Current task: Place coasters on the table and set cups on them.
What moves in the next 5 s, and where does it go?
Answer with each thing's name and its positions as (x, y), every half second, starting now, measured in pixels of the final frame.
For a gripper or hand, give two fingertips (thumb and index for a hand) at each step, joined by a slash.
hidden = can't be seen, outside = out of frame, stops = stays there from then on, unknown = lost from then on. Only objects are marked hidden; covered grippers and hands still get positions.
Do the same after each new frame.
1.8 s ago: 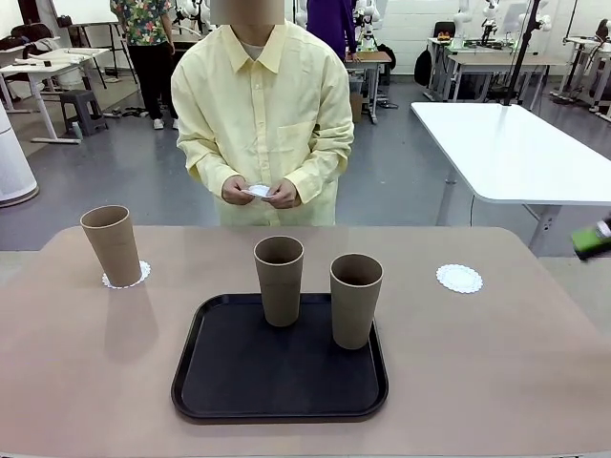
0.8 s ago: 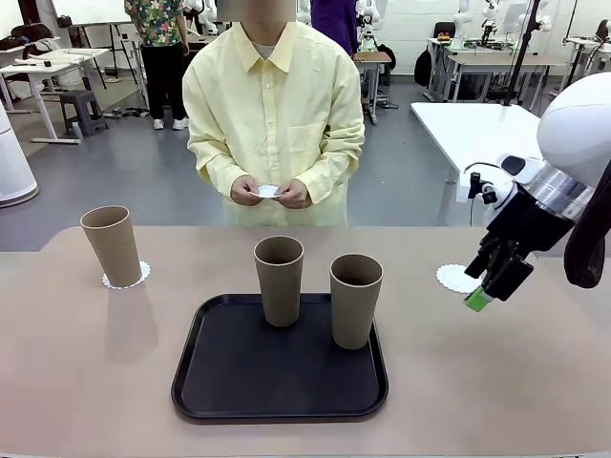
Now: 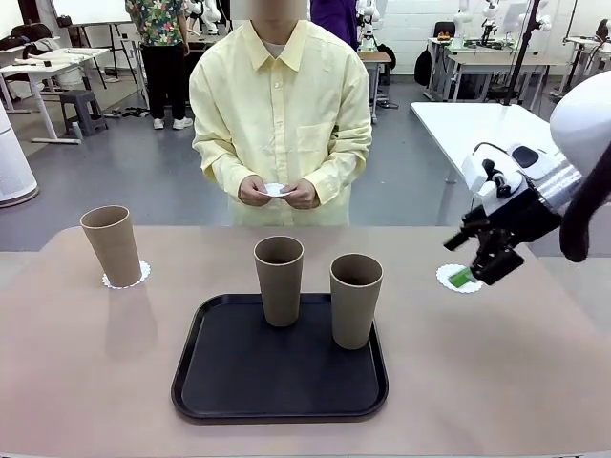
robot's right gripper: (447, 249)/(452, 282) (421, 249)/(430, 281) (421, 265)/(434, 297) (417, 269)/(431, 301) (387, 293)/(398, 329) (375, 300)/(386, 335) (370, 298)/(381, 333) (364, 298)/(376, 332) (361, 297)/(373, 331) (361, 297)/(373, 331) (364, 292)/(374, 326)

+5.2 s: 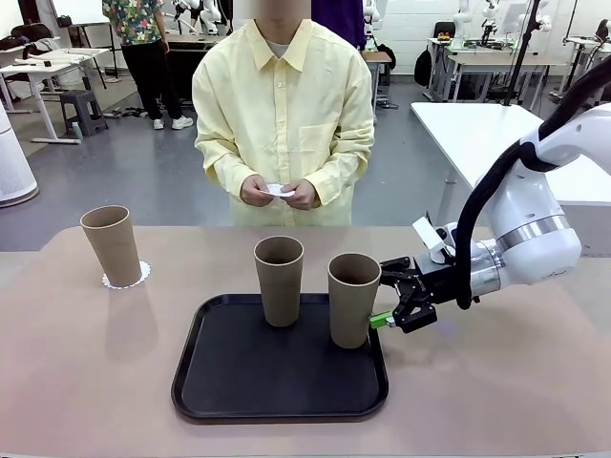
tall brown cup: (352, 299) (352, 299) (352, 299) (349, 298) (348, 299) (347, 300) (353, 291) (392, 236) (429, 199) (448, 198) (542, 179)
robot's right gripper: (360, 289)/(370, 322) (353, 290)/(363, 323) (349, 291)/(360, 324) (345, 290)/(356, 323) (340, 292)/(351, 325) (333, 309)/(335, 314) (337, 292)/(348, 319) (386, 223)/(392, 249) (406, 202)/(409, 225) (433, 200)/(435, 221) (530, 180)/(529, 199)

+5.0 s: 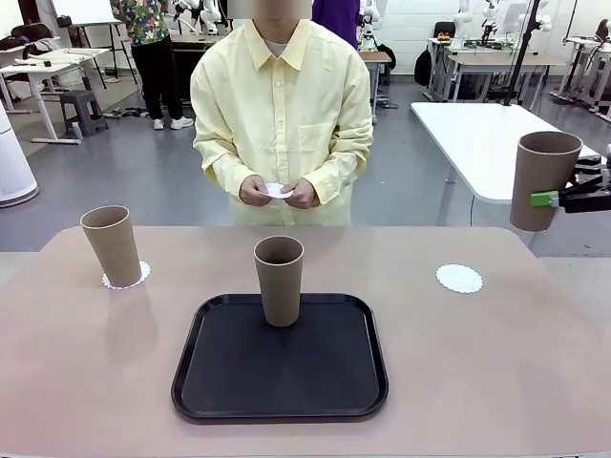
tall brown cup: (542, 179) (539, 179) (542, 180) (519, 207) (495, 234) (485, 243) (484, 243) (481, 242) (474, 242) (473, 245) (472, 246)
robot's right gripper: (530, 180)/(529, 199) (525, 180)/(529, 198) (526, 182)/(530, 200) (487, 212)/(493, 232) (476, 235)/(487, 257) (470, 241)/(481, 262) (470, 240)/(480, 261) (468, 243)/(477, 261) (461, 239)/(469, 257) stops

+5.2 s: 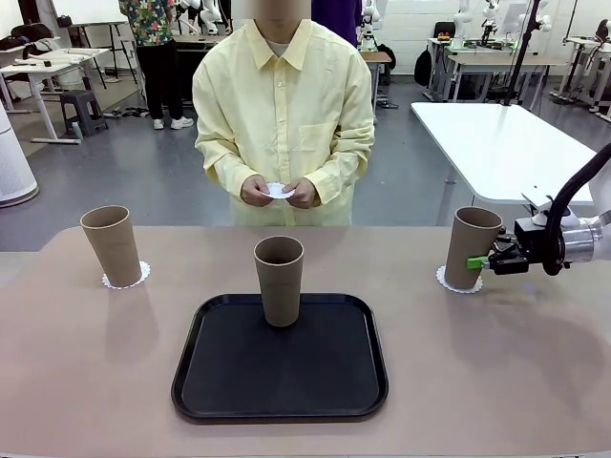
robot's right gripper: (458, 245)/(466, 263) (458, 247)/(468, 266) (459, 246)/(470, 267) (460, 246)/(470, 268) (464, 256)/(474, 277) (469, 259)/(479, 280) (509, 256)/(515, 279) (555, 238)/(551, 260) (549, 212)/(528, 231) (562, 208)/(538, 229) (559, 207)/(536, 228)

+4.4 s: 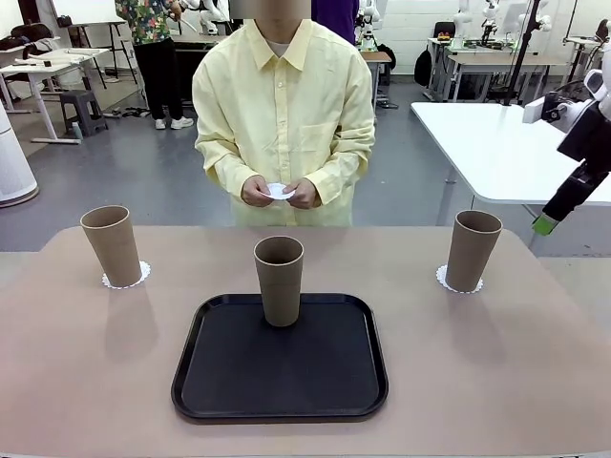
white paper coaster: (278, 191) (278, 190) (278, 190) (279, 191) (279, 191) (280, 192) (280, 191) (280, 190) (281, 191) (287, 221) (291, 246)
human hand on the right: (284, 191)/(285, 199) (284, 190)/(285, 199) (284, 190)/(285, 198) (284, 191)/(286, 199) (285, 192)/(287, 199) (285, 192)/(287, 199) (285, 191)/(287, 199) (285, 190)/(287, 198) (288, 189)/(286, 198) (295, 220)/(296, 227) (299, 240)/(305, 251)
robot's right gripper: (564, 208)/(540, 230) (559, 207)/(536, 228) (559, 207)/(535, 228) outside/(584, 238) outside outside outside outside outside stops

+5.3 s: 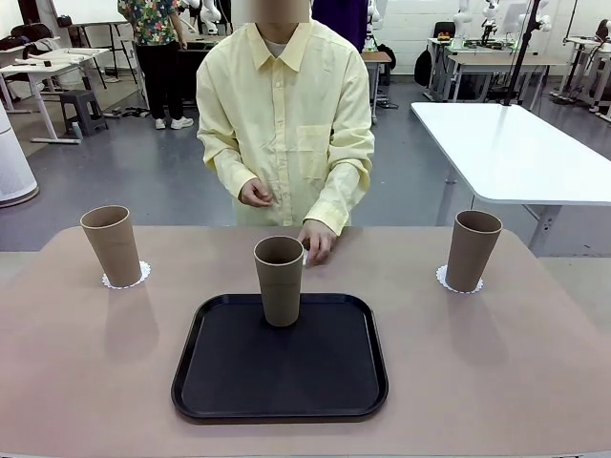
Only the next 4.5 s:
human hand on the left: (270, 198)/(270, 204) (264, 207)/(266, 214) (253, 206)/(256, 212) (255, 206)/(258, 211) (249, 225)/(243, 230) outside outside outside outside outside
human hand on the right: (300, 242)/(309, 261) (300, 226)/(304, 235) outside outside outside outside outside outside outside outside
robot's right gripper: outside outside outside outside outside outside outside outside (500, 183)/(499, 215) (464, 220)/(464, 247)

